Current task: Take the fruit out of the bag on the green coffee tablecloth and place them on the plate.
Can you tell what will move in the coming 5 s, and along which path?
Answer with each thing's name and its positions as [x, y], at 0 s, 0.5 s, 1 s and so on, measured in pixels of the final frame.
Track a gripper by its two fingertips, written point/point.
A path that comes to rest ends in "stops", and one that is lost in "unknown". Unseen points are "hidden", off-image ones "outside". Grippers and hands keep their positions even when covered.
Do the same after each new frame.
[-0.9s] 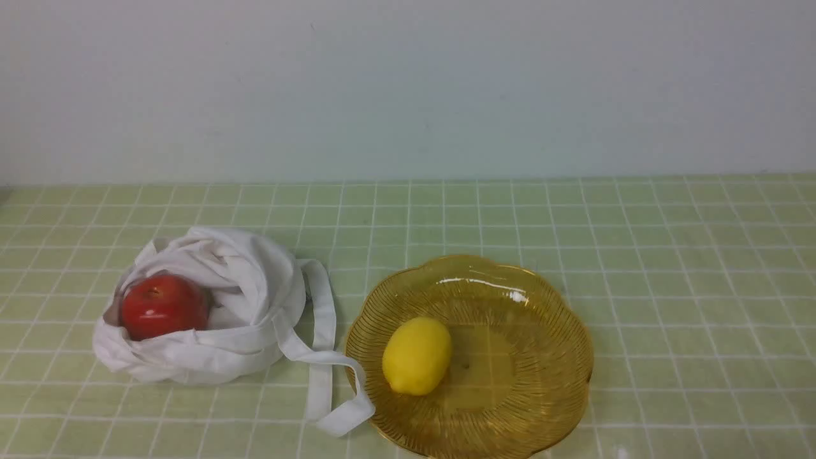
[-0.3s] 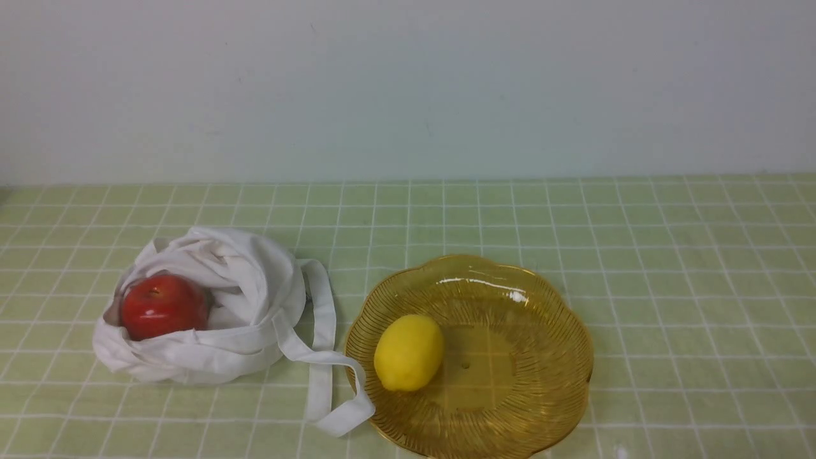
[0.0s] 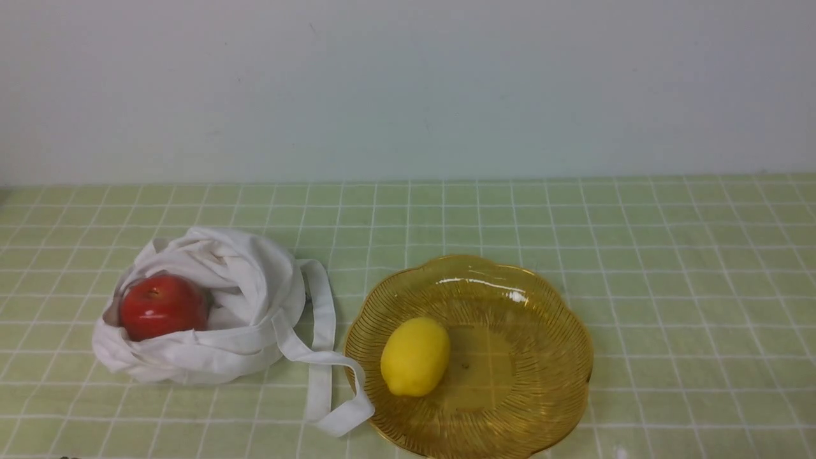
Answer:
red apple: [163, 310] [163, 310] [163, 310] [163, 310] [163, 310] [163, 310] [161, 314] [222, 303] [298, 288] [375, 273] [477, 332]
robot's left gripper: outside [1, 383]/[1, 383] [73, 288]/[73, 288] [183, 284]/[183, 284] [140, 278]/[142, 278] [126, 279]/[190, 281] [124, 299]/[189, 305] [133, 304]/[190, 309] [118, 259]/[180, 259] [337, 245]/[393, 262] [464, 307]/[518, 332]

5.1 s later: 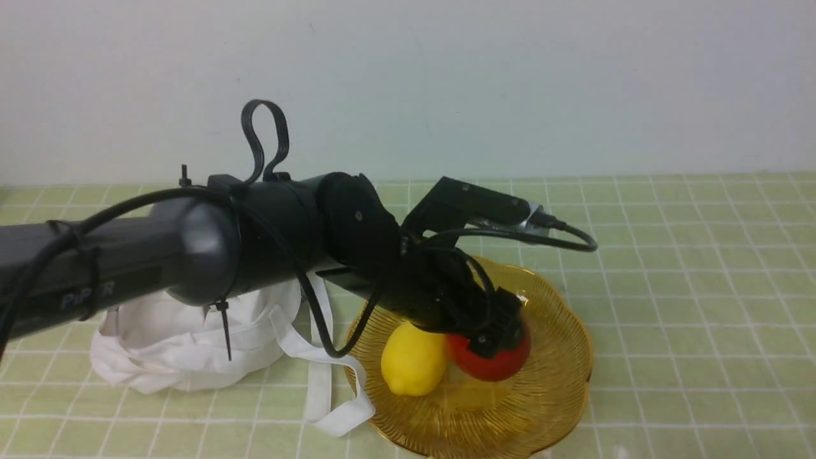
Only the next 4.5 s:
red apple: [488, 342] [527, 390] [497, 358] [497, 314] [493, 295] [487, 298] stops
robot's left gripper: [462, 313]/[518, 339] [459, 281]/[506, 310] [209, 54]/[209, 54] [76, 219]/[76, 219] [58, 218]/[58, 218] [33, 389]/[33, 389] outside stops

